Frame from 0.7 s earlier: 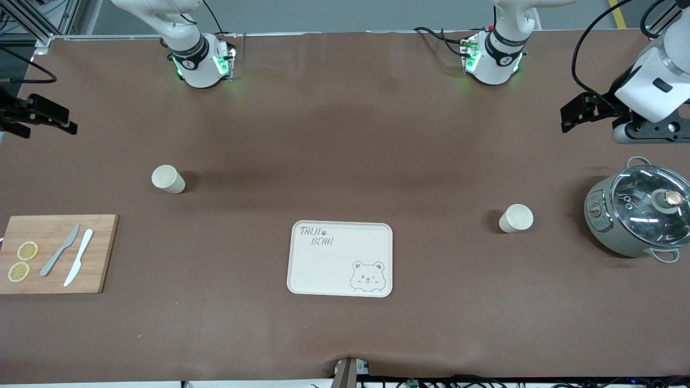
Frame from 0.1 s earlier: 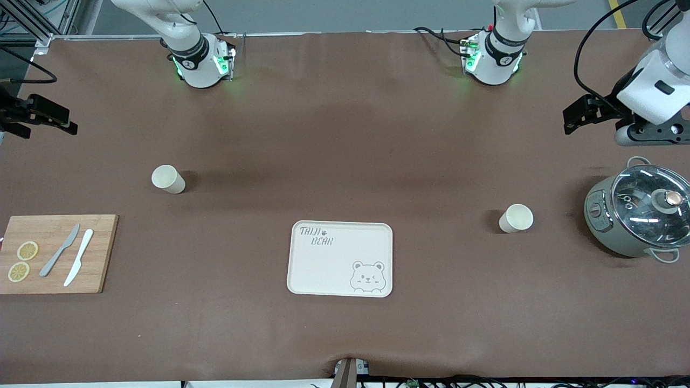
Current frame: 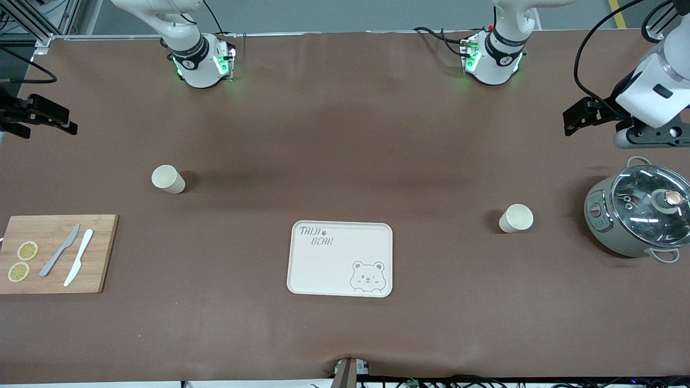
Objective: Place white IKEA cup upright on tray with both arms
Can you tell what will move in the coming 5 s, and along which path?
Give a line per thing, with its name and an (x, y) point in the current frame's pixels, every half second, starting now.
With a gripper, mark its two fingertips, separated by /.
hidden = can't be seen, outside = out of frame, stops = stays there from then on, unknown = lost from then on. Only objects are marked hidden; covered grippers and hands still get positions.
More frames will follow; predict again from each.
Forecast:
white cup: (168, 179) (168, 179) (168, 179) (168, 179) (168, 179) (168, 179) (168, 179) (168, 178) (168, 177) (151, 172) (156, 188)
white cup: (516, 219) (516, 219) (516, 219) (516, 219) (516, 219) (516, 219) (516, 219) (514, 218) (500, 221) (420, 213) (380, 228)
robot's left gripper: (566, 133)/(613, 132) (547, 170)/(588, 169) (530, 198)/(565, 197) (519, 206)/(552, 205) (529, 214)/(559, 210) (520, 213)/(549, 210) (520, 214)/(543, 212) (522, 217)/(525, 217) (509, 220)/(510, 220) (429, 209)/(430, 209) (382, 223)/(383, 223)
robot's right gripper: (32, 135)/(75, 131) (29, 136)/(72, 133) (40, 149)/(80, 147) (76, 171)/(111, 170) (104, 175)/(135, 175) (127, 175)/(155, 176) (143, 175)/(162, 176) (156, 176)/(157, 176) (157, 175)/(157, 175) (135, 170)/(136, 170) (131, 183)/(132, 183)

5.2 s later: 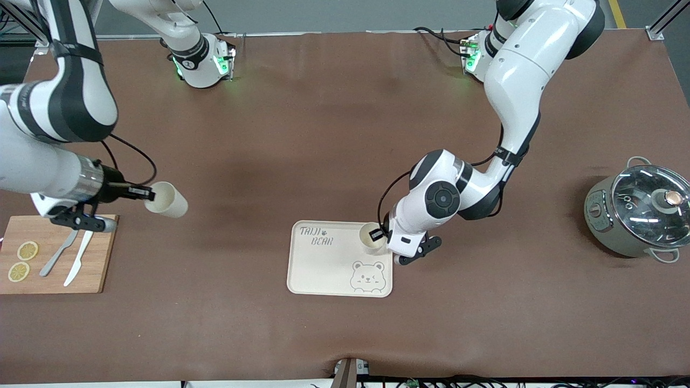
white cup: (167, 199) (232, 221) (270, 230) (308, 239) stops
robot's left gripper: (379, 233)/(379, 232) (375, 240)/(381, 237) (373, 242)/(400, 229) (440, 233)/(471, 215) (523, 209)/(563, 199) (557, 167)/(604, 160) (591, 125)/(640, 121) (601, 116)/(650, 116) (580, 114)/(628, 114) stops
robot's right gripper: (153, 197)/(154, 197) (222, 215)/(223, 215) (286, 230)/(286, 230) (304, 233)/(305, 234) (294, 231)/(309, 243) (254, 220)/(279, 241) (181, 195)/(211, 215) (99, 180)/(133, 192) (45, 136)/(84, 139) (40, 118)/(82, 121) (37, 118)/(79, 121)

